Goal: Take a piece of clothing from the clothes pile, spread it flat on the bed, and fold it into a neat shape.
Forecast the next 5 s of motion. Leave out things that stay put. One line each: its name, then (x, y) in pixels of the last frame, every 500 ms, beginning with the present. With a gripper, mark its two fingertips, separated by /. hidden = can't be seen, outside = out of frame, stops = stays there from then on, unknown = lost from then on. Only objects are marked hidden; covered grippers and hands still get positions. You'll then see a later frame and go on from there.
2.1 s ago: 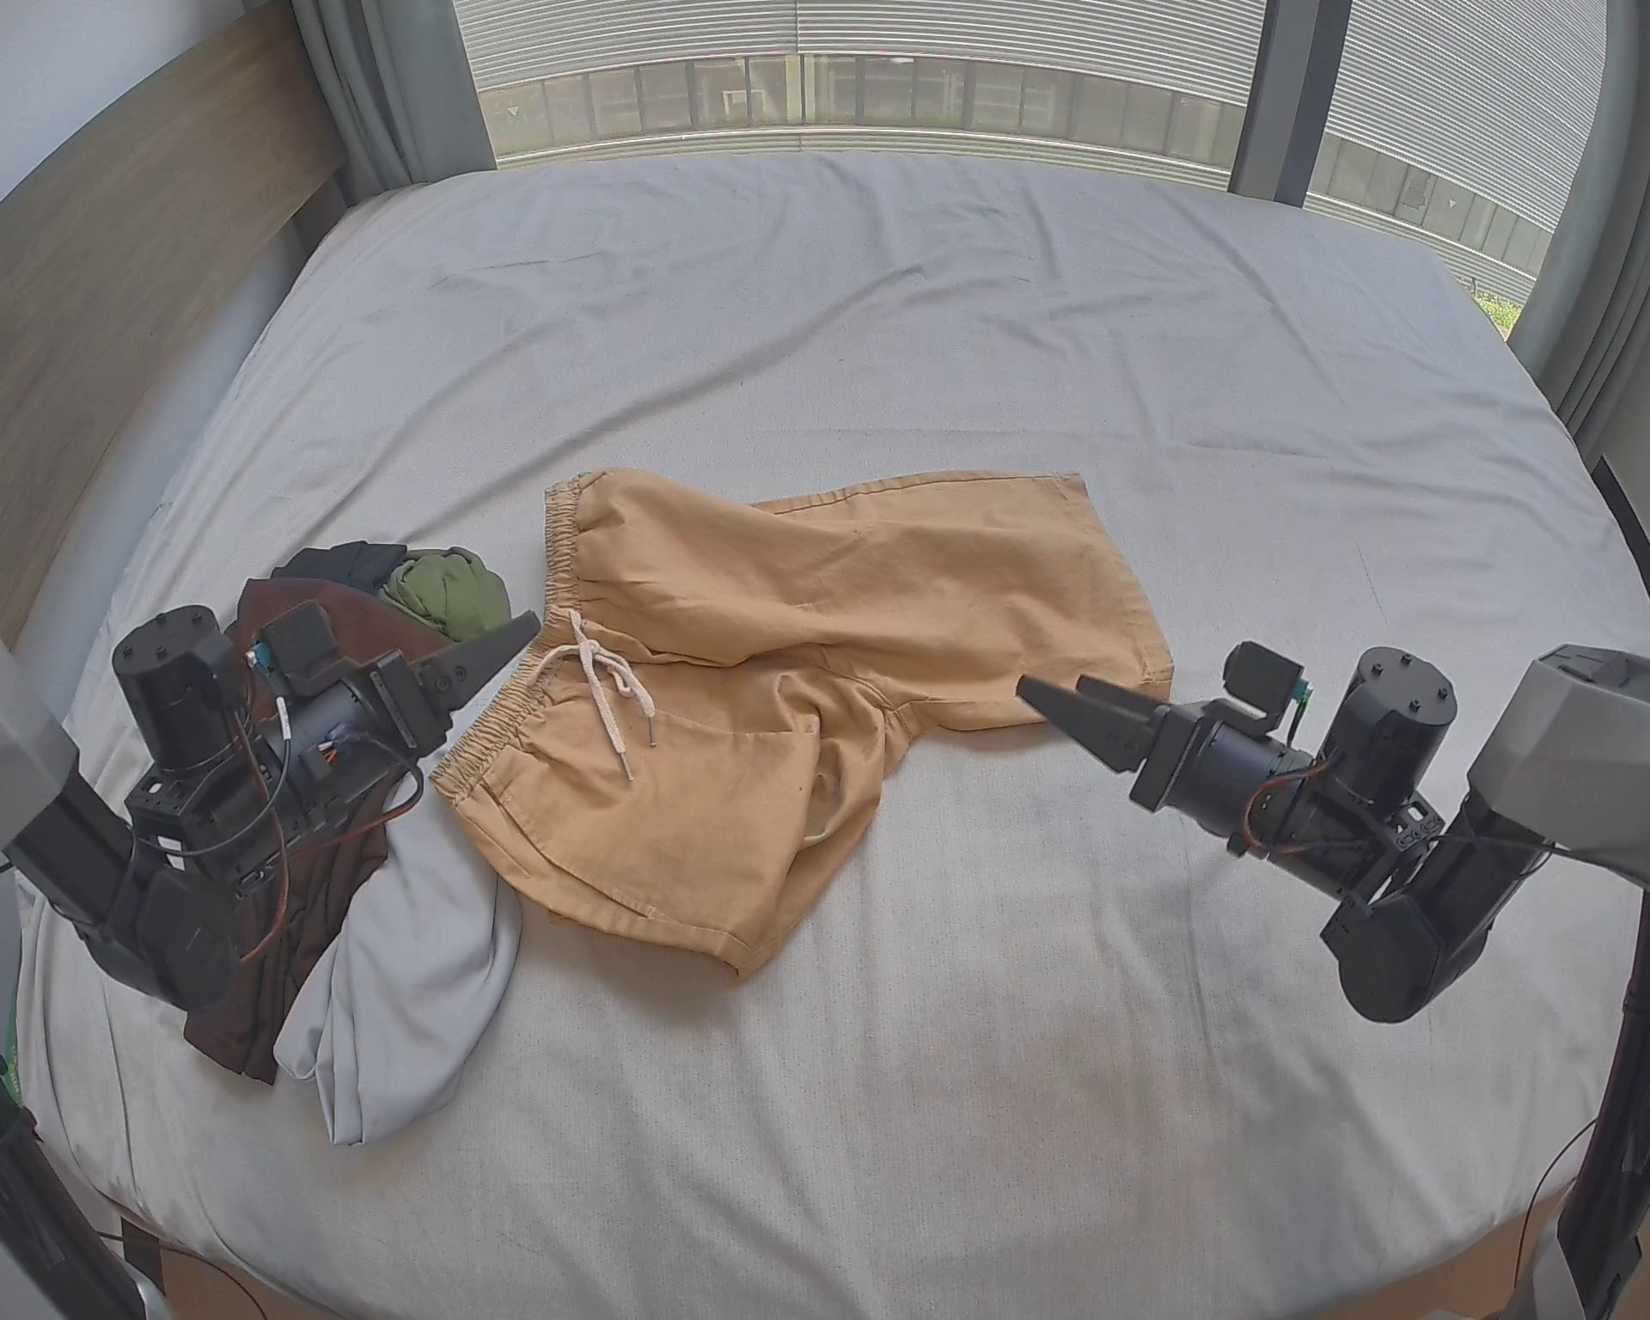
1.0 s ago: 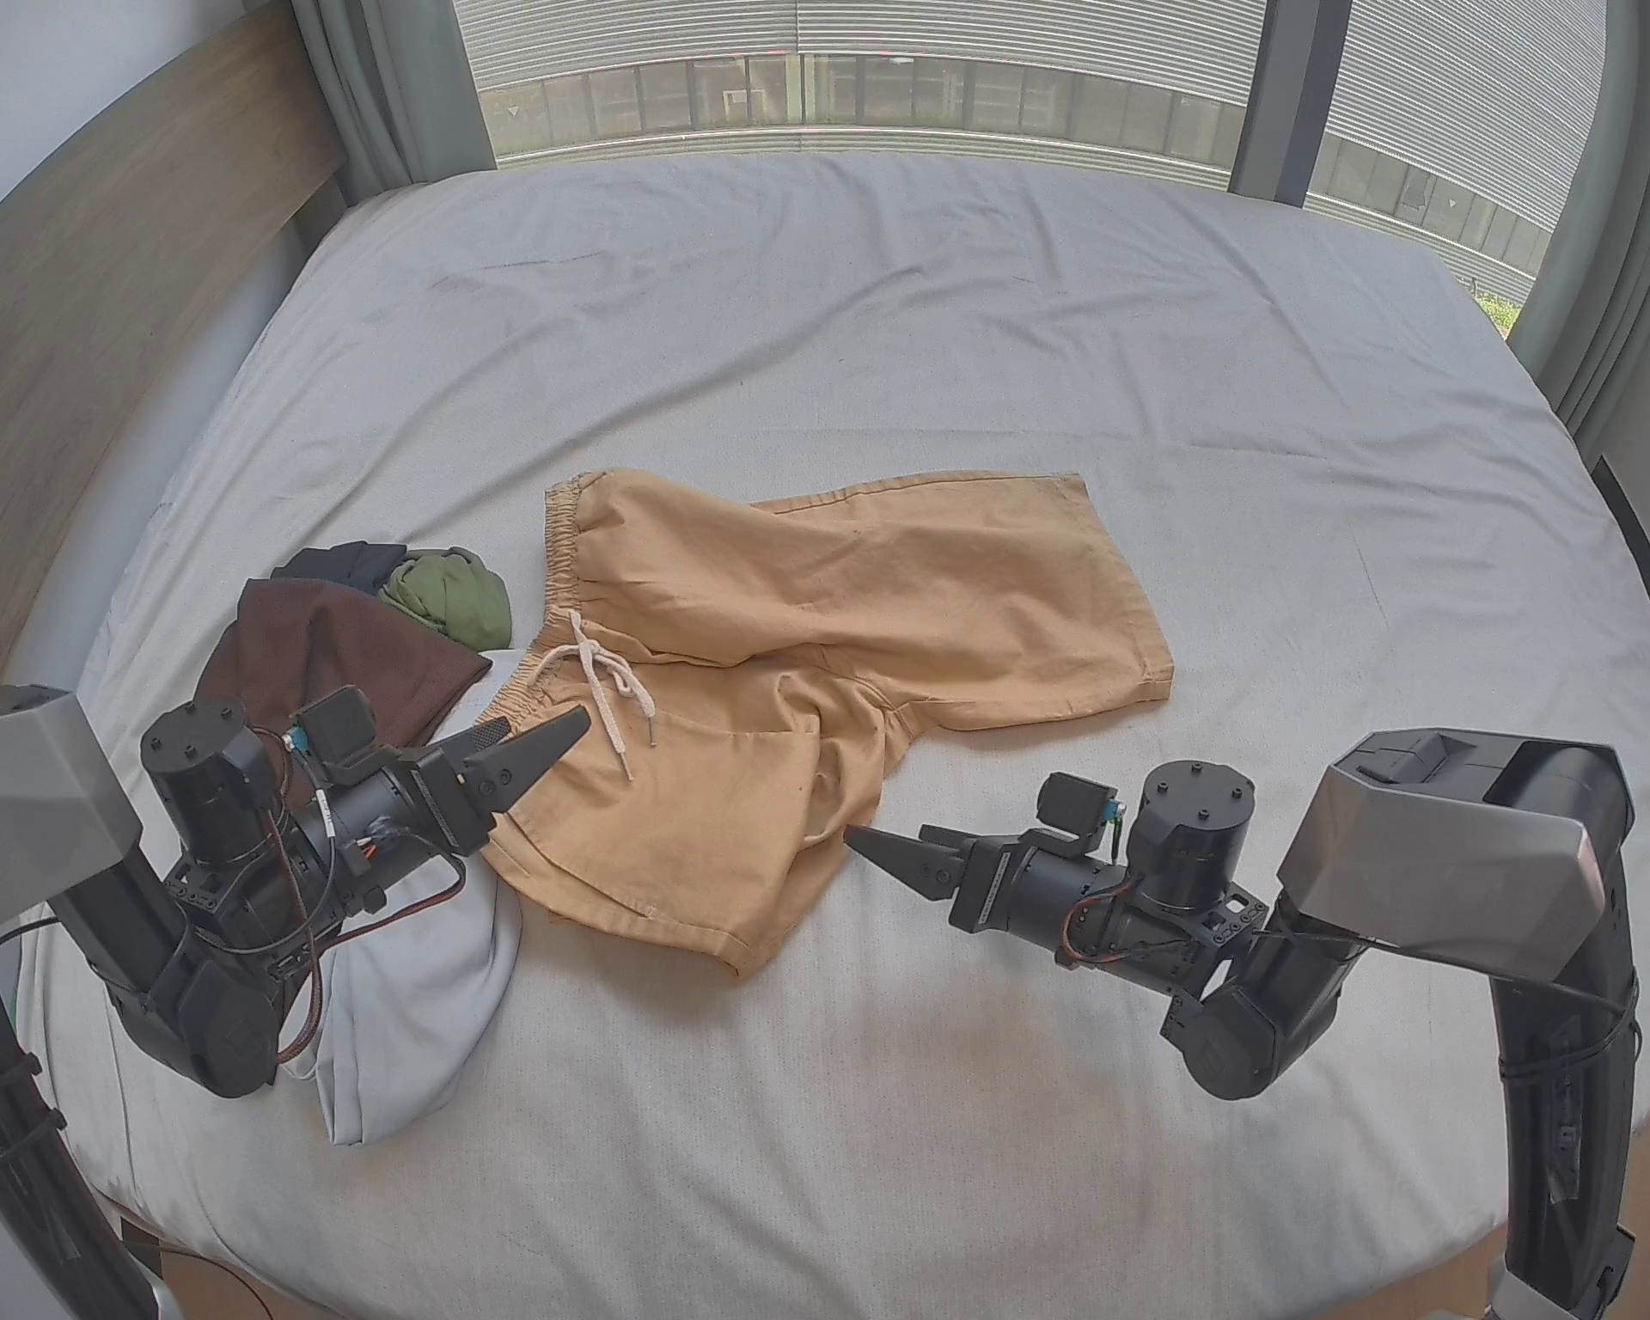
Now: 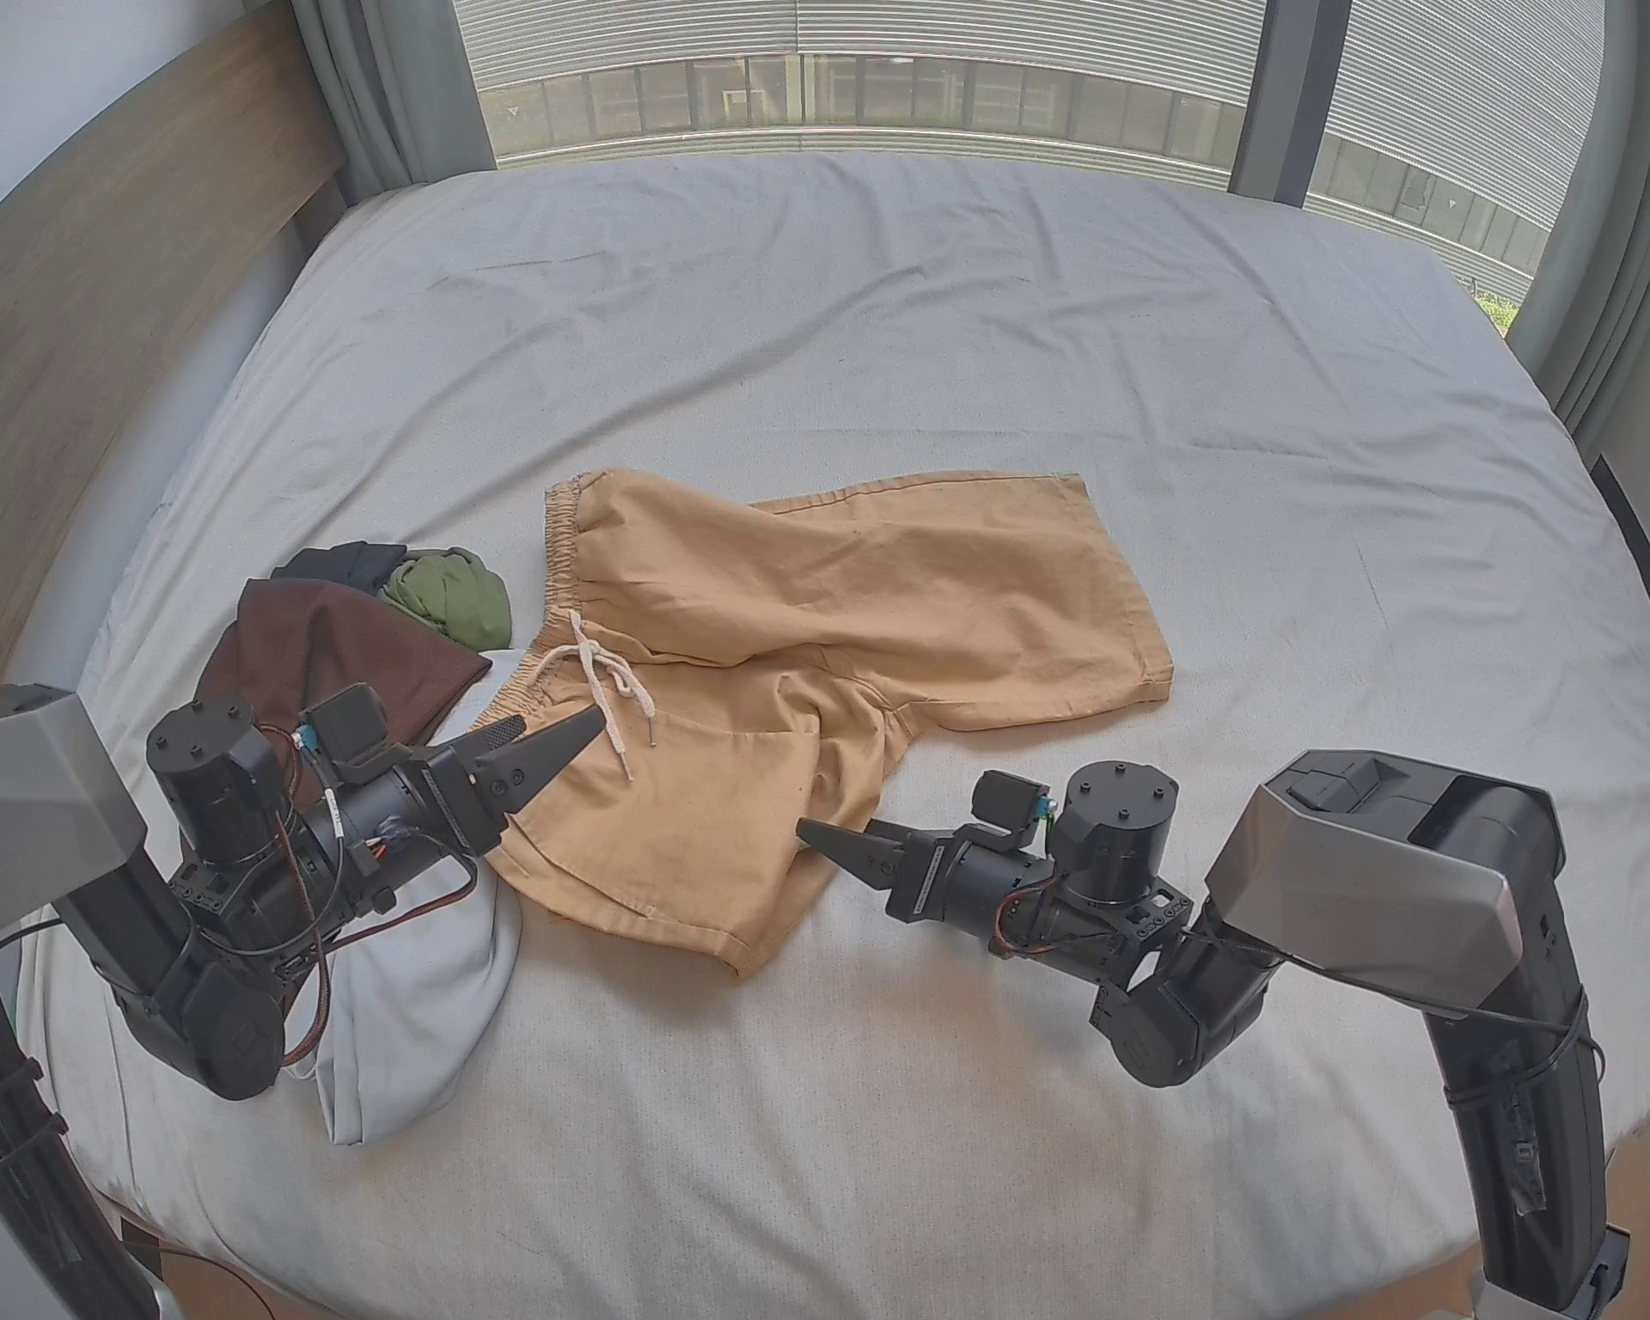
tan drawstring shorts: (781, 681) (787, 686) (793, 692) (799, 696) stops
robot's left gripper: (520, 720)/(596, 715) (520, 719)/(596, 715) (520, 725)/(596, 721) (521, 730)/(597, 726) (528, 738)/(605, 735) (534, 747)/(610, 745) (534, 746)/(611, 744) (534, 747)/(611, 745) (535, 752)/(612, 750) stops
robot's right gripper: (803, 818)/(865, 819) (836, 823)/(840, 823) (926, 812)/(930, 812) (985, 767)/(988, 768) (995, 752)/(1008, 755) (966, 831)/(1040, 834) (944, 930)/(1015, 917) (984, 905)/(989, 905) (1083, 827)/(1086, 828) (1118, 790)/(1121, 790) (1053, 820)/(1117, 825)

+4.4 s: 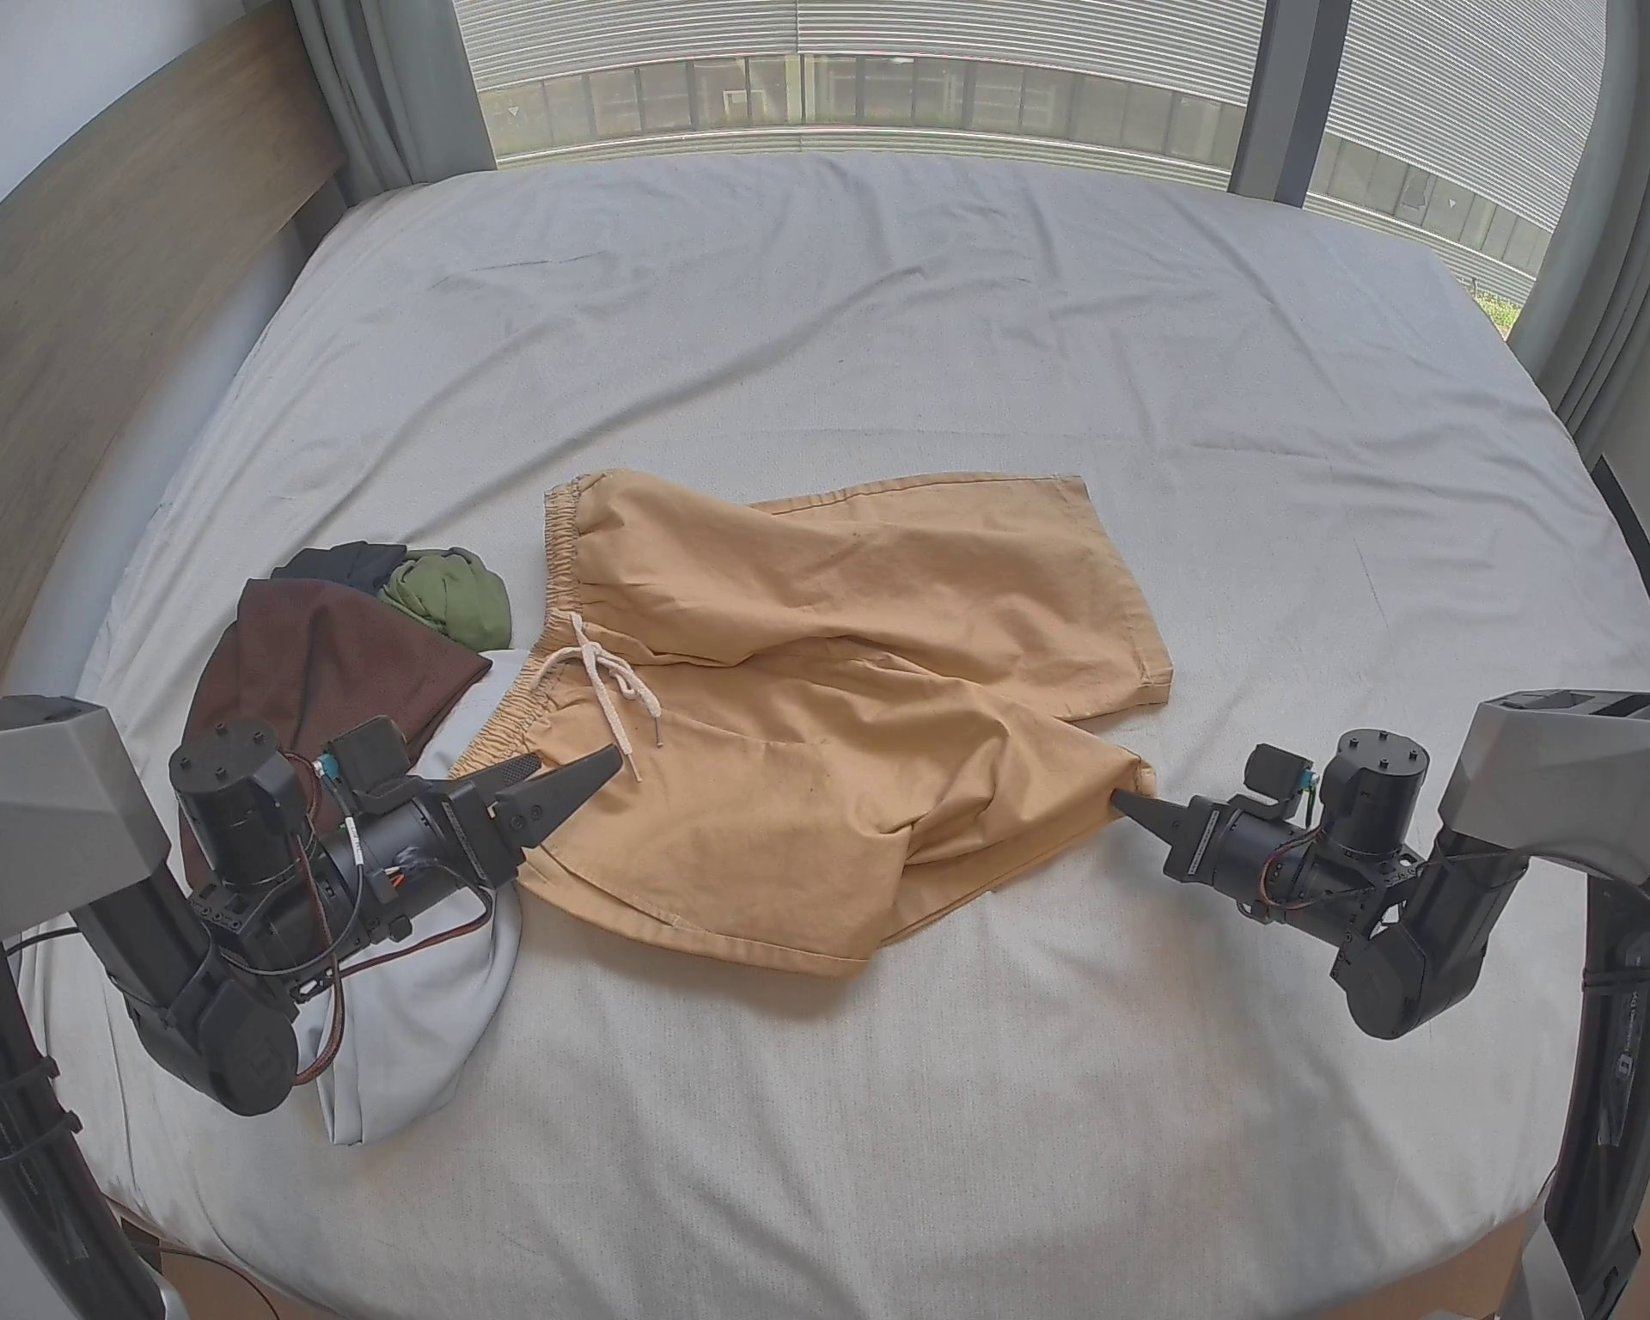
tan drawstring shorts: (812, 699) (812, 699) (812, 699) (812, 699) (813, 700) (820, 709) (830, 722) stops
robot's left gripper: (535, 757)/(613, 755) (537, 761)/(614, 760) (537, 762)/(615, 760) (534, 754)/(611, 752) (534, 753)/(611, 751) (531, 753)/(608, 751) (532, 758)/(609, 755) (534, 764)/(611, 761) (531, 763)/(608, 760) (497, 770)/(571, 761) (441, 784)/(509, 763)
robot's right gripper: (1118, 790)/(1122, 790) (1072, 804)/(1130, 811) (995, 860)/(1062, 858) (932, 877)/(1000, 874) (965, 875)/(969, 875) (1049, 854)/(1053, 854) (1121, 881)/(1125, 882) (1157, 869)/(1160, 870) (1120, 873)/(1177, 880) (1076, 920)/(1145, 919) (1065, 920)/(1134, 917)

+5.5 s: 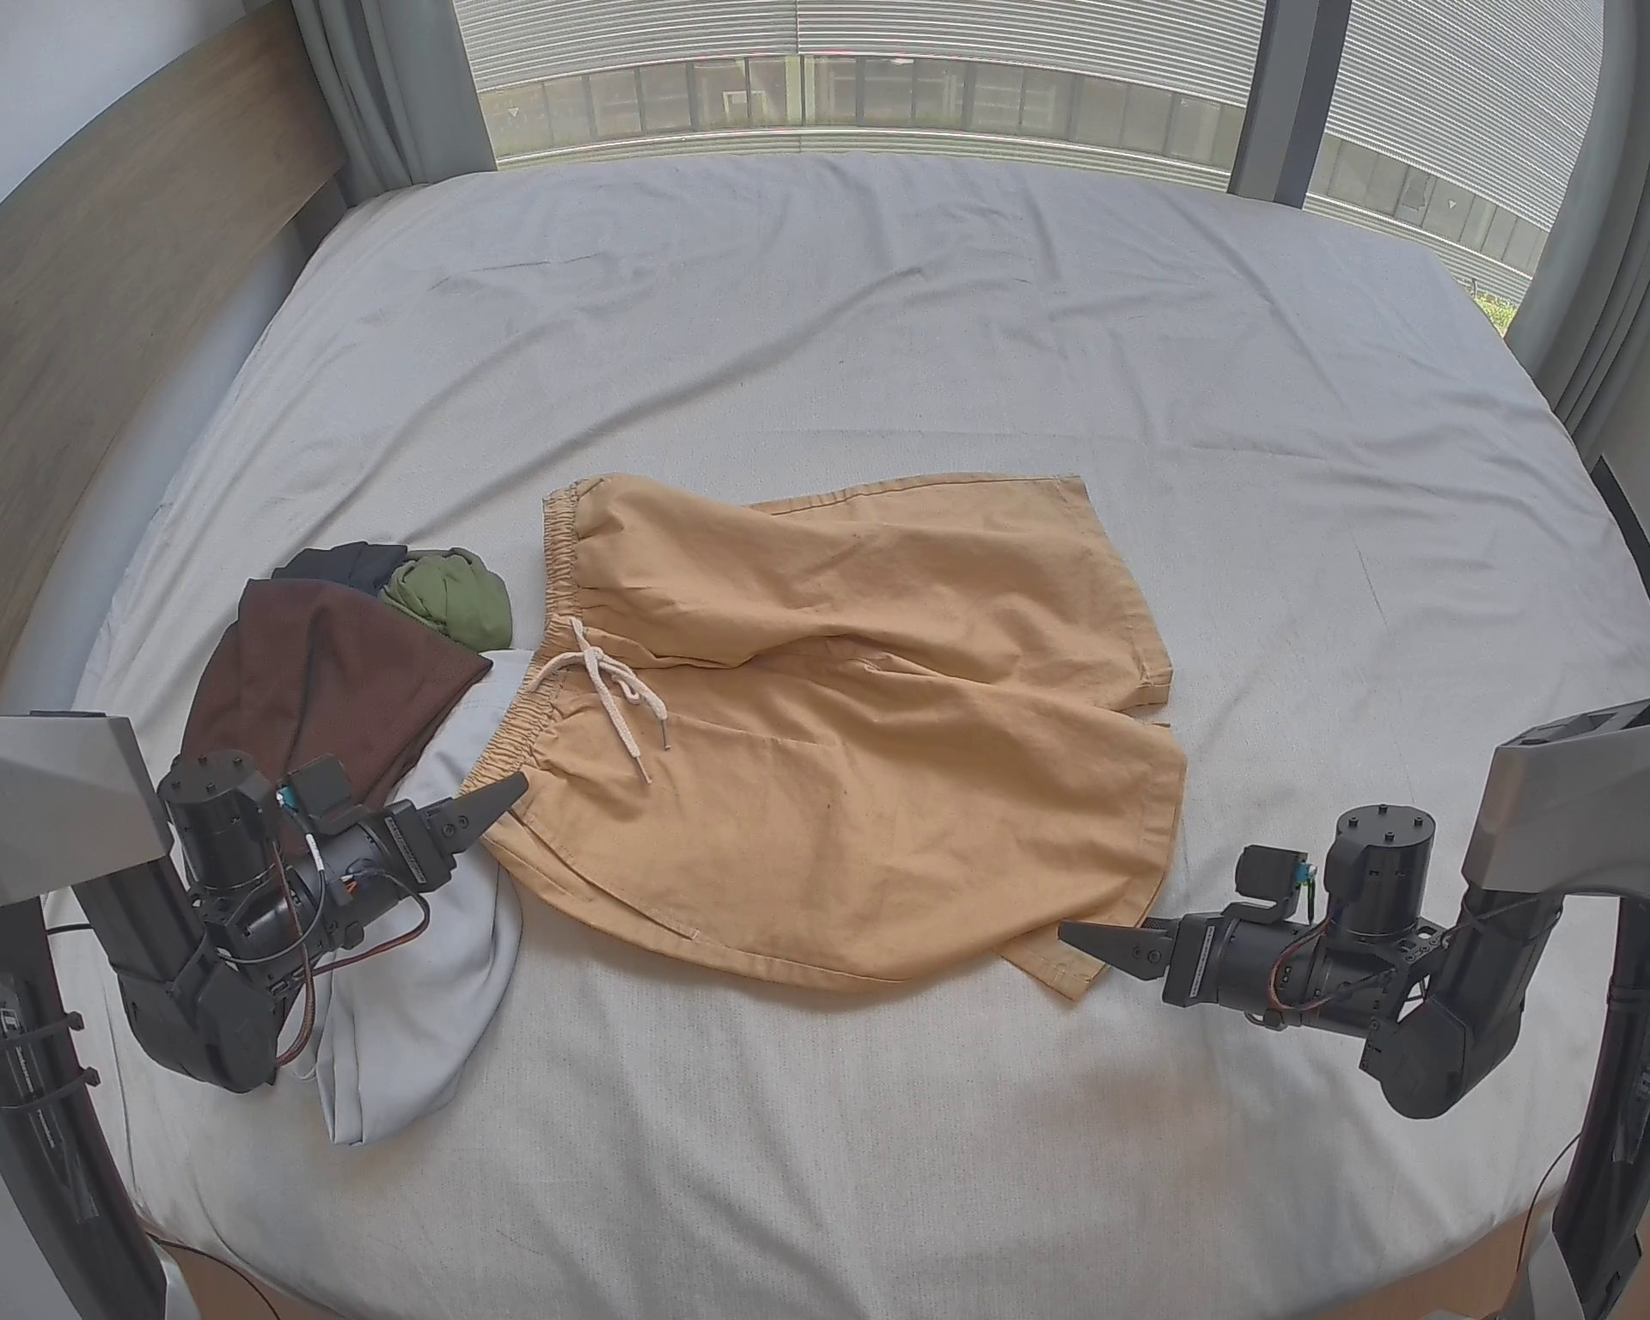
tan drawstring shorts: (835, 724) (835, 724) (835, 724) (835, 724) (836, 726) (837, 728) (838, 736) (840, 751) stops
robot's left gripper: (452, 801)/(520, 780) (489, 794)/(494, 792) (493, 801)/(497, 799) (492, 790)/(497, 788) (491, 788)/(496, 786) (491, 785)/(496, 783) (493, 795)/(497, 792) (481, 883)/(485, 880) stops
robot's right gripper: (1065, 921)/(1134, 917) (1065, 928)/(1134, 924) (1060, 941)/(1129, 936) (1024, 967)/(1094, 953) (1011, 985)/(1082, 970) (1050, 984)/(1054, 984) (1109, 1010)/(1113, 1010) (1191, 1030)/(1195, 1030) (1131, 1033)/(1183, 1025) (1058, 994)/(1126, 989) (1090, 987)/(1094, 987)

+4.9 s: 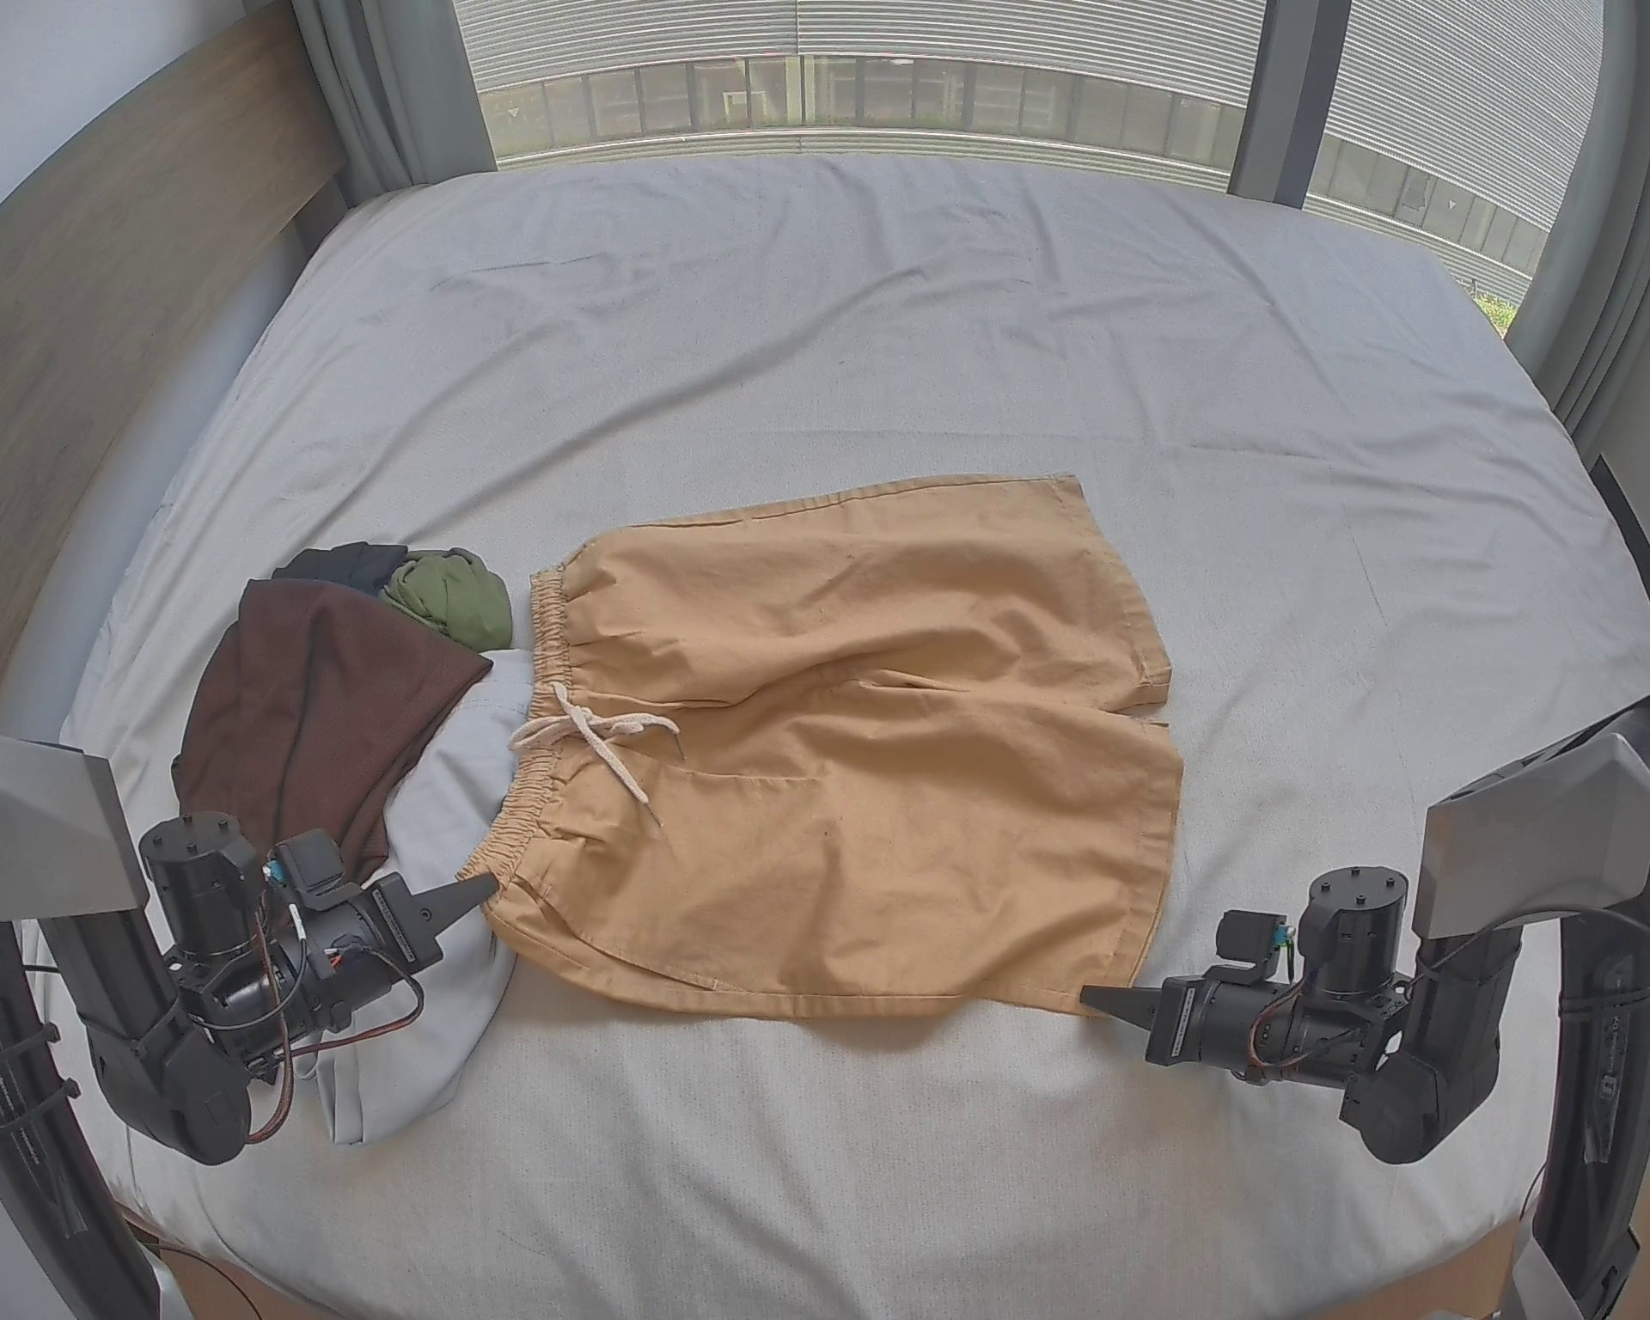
tan drawstring shorts: (841, 761) (850, 777) (859, 798) (864, 817) (864, 823) (864, 827) (864, 810) (855, 759) (857, 717) (874, 683) (874, 669)
robot's left gripper: (489, 883)/(493, 881) (491, 901)/(495, 898) (499, 977)/(504, 976) (510, 1030)/(515, 1029) (514, 1037)/(519, 1037) (508, 1057)/(513, 1057) (500, 966)/(504, 965) (488, 868)/(493, 866) (480, 809)/(484, 807) (483, 767)/(487, 763) (471, 726)/(475, 722)
robot's right gripper: (1088, 986)/(1092, 986) (1129, 1016)/(1133, 1016) (1179, 1036)/(1184, 1035) (1186, 1055)/(1191, 1054) (1186, 1063)/(1190, 1062) (1188, 1070)/(1193, 1068) (1193, 992)/(1196, 991) (1204, 836)/(1207, 836) (1214, 731)/(1216, 732) (1232, 609)/(1234, 611) (1228, 513)/(1230, 516)

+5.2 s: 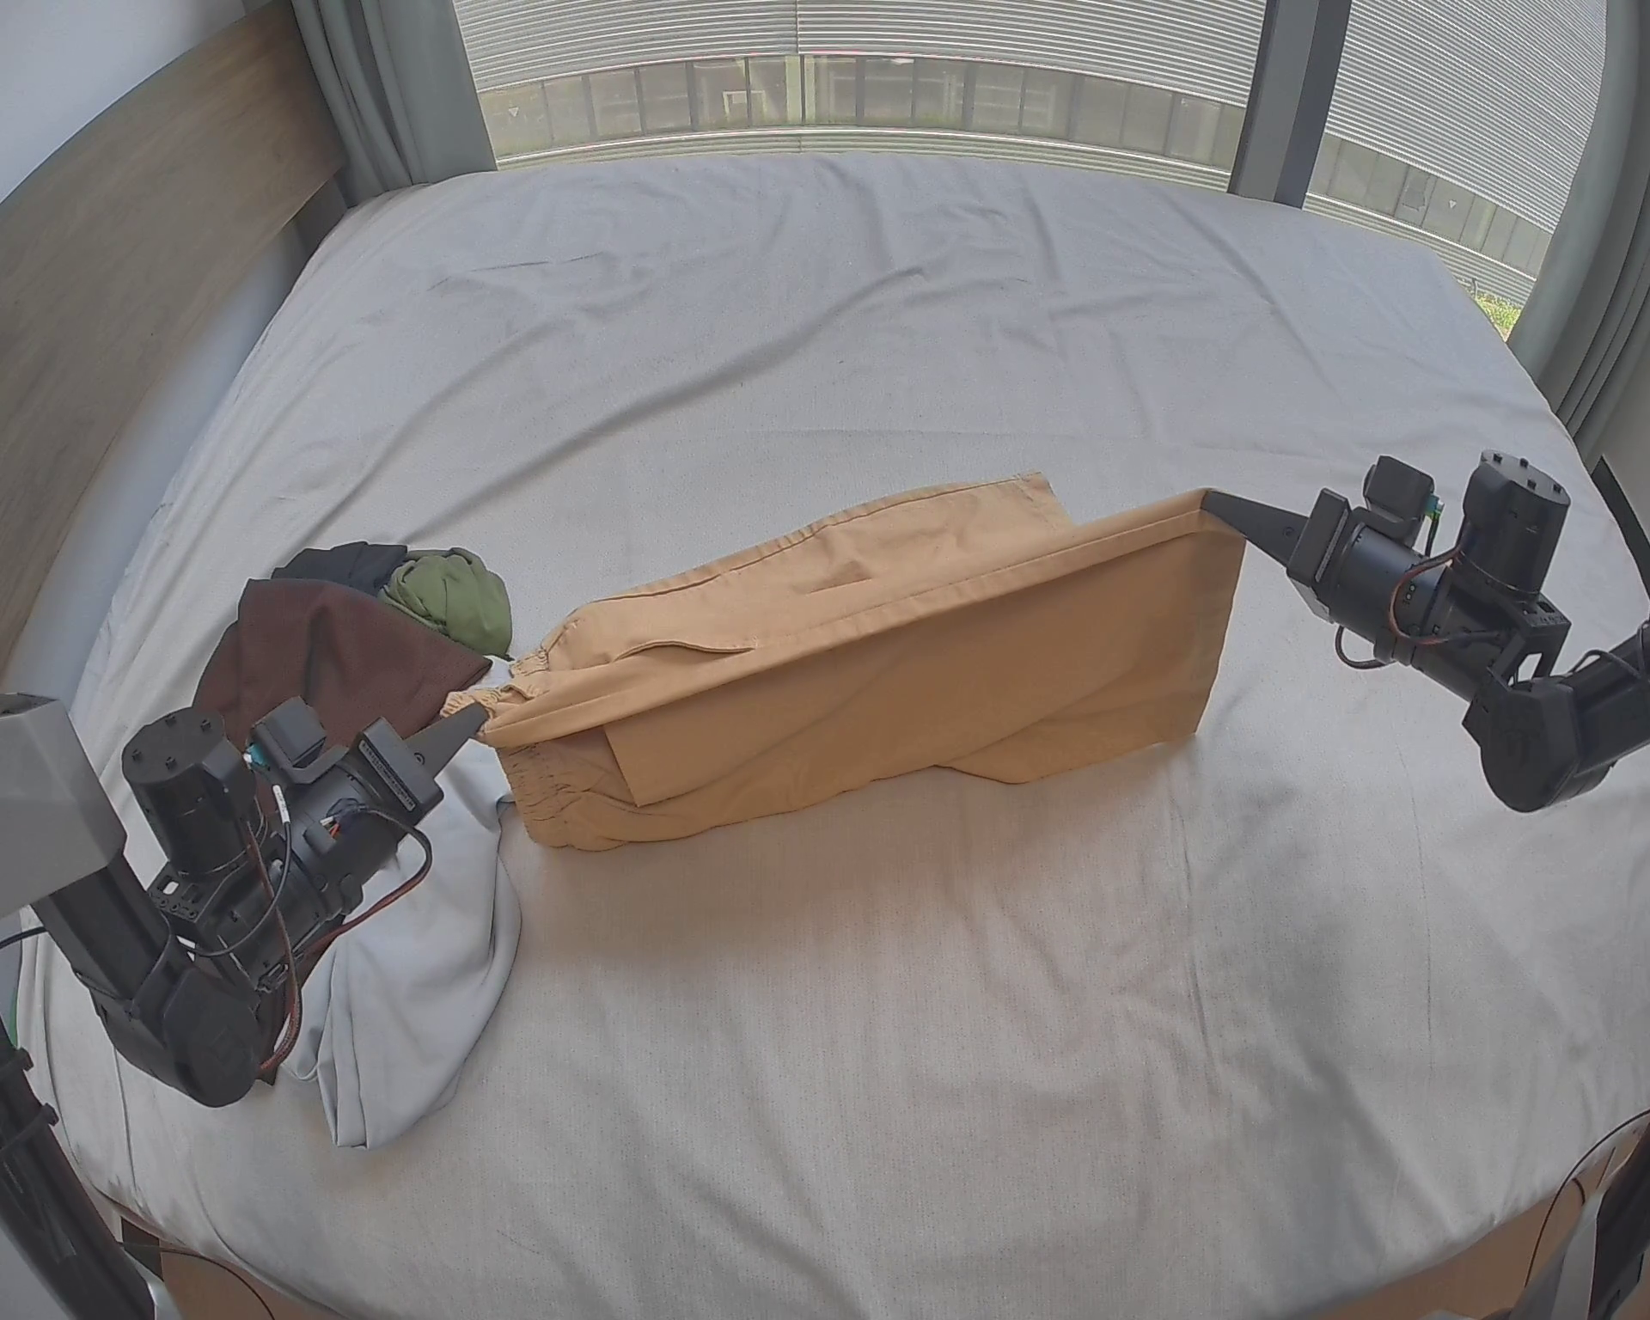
tan drawstring shorts: (874, 663) (862, 655) (851, 647) (848, 650) (846, 653) (833, 657) stops
robot's left gripper: (471, 716)/(475, 711) (471, 682)/(474, 677) (473, 675)/(478, 669) (485, 671)/(489, 665) (491, 676)/(495, 670) (470, 694)/(510, 643) (458, 684)/(512, 611) (495, 691)/(555, 619) (515, 724)/(588, 670) (519, 739)/(597, 691) (519, 741)/(597, 693)
robot's right gripper: (1216, 492)/(1219, 495) (1180, 433)/(1183, 436) (1124, 430)/(1127, 433) (1118, 442)/(1121, 445) (1110, 448)/(1113, 451) (1082, 427)/(1135, 471) (1063, 478)/(1119, 523) (1047, 528)/(1097, 566) (1031, 664)/(1086, 694) (1006, 735)/(1065, 760) (1001, 721)/(1063, 747)

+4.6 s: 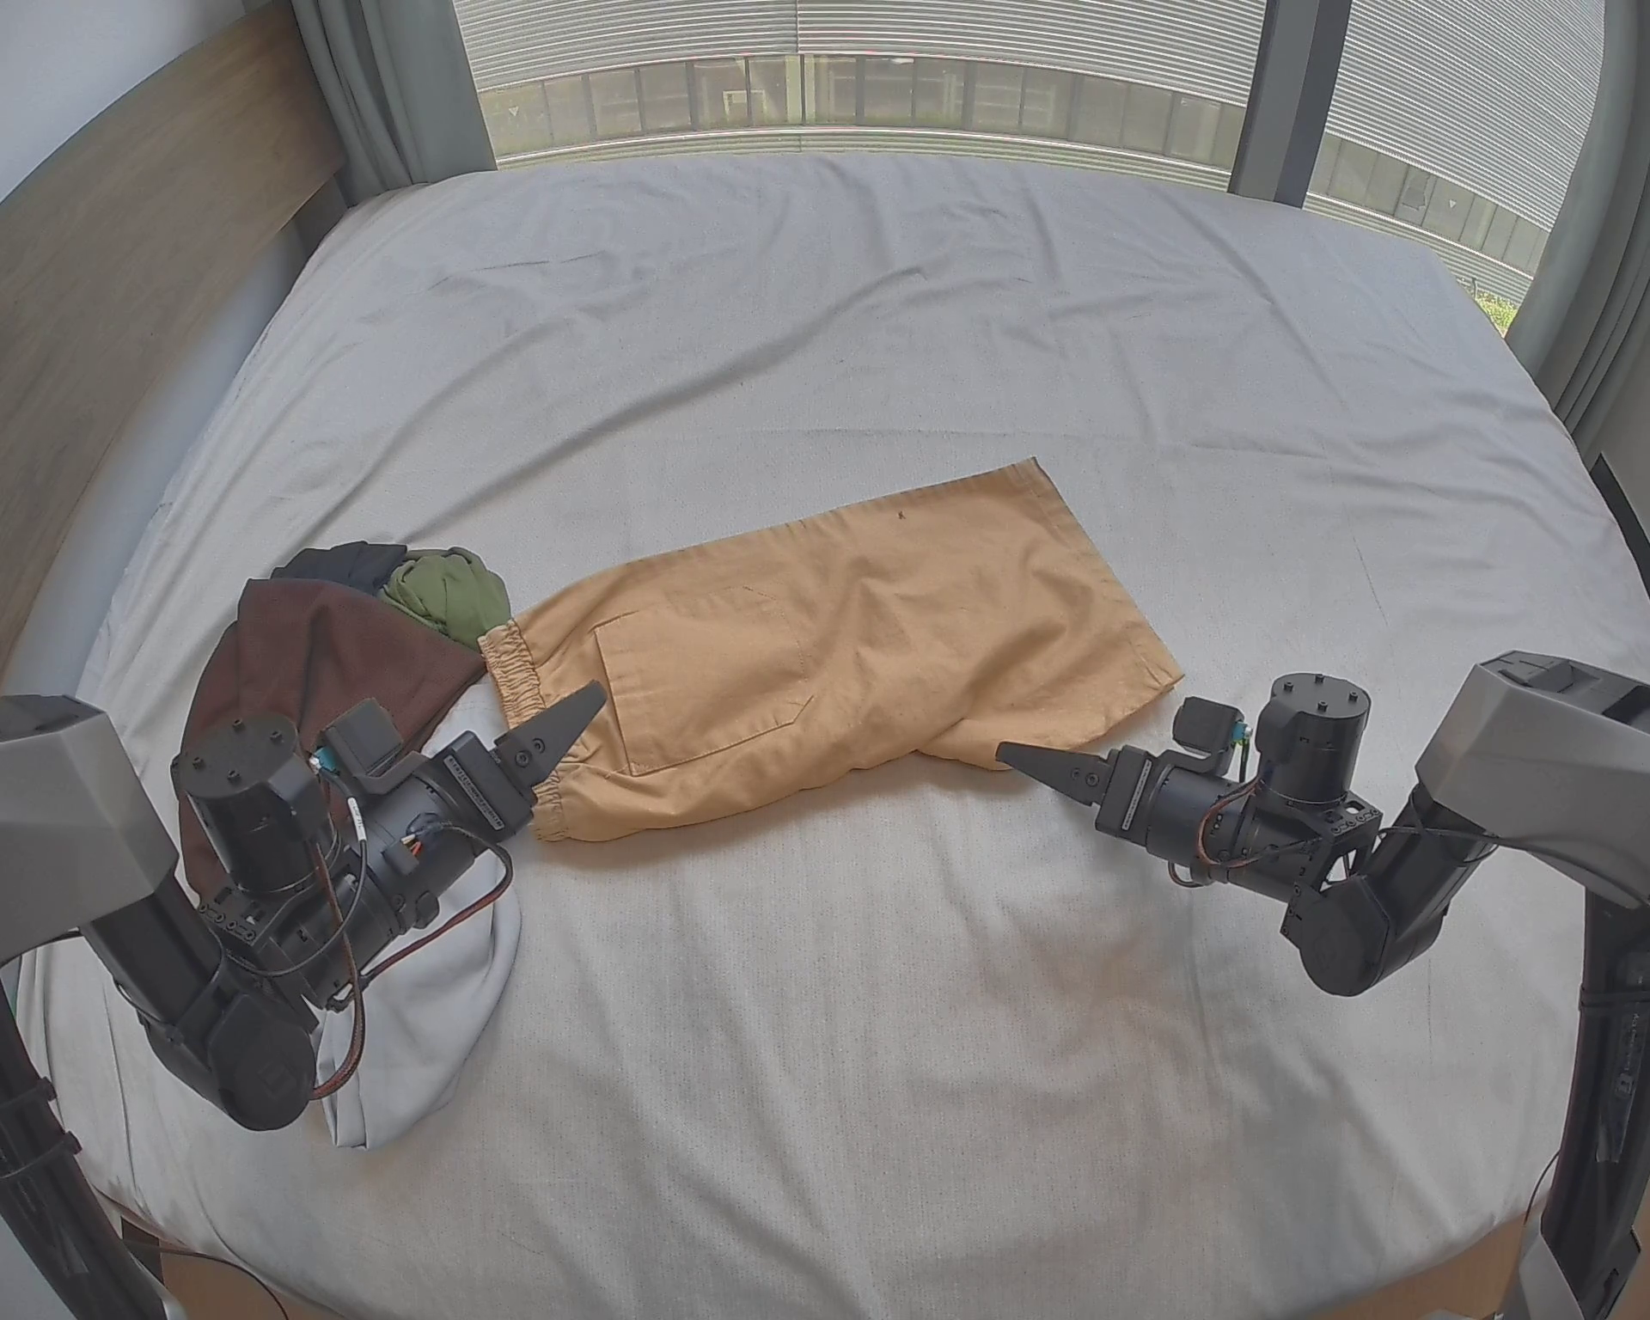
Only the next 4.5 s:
tan drawstring shorts: (833, 657) (833, 657) (833, 657) (833, 657) (838, 663) (846, 672) (864, 698) (904, 744) (937, 791) (969, 838)
robot's right gripper: (1005, 743)/(1063, 768) (997, 719)/(1059, 744) (982, 674)/(1047, 706) (975, 662)/(1036, 699) (1006, 688)/(1009, 690) (1029, 703)/(1033, 705) (1053, 753)/(1056, 754) (1097, 825)/(1101, 826) (1137, 919)/(1142, 919) (1163, 957)/(1169, 956)

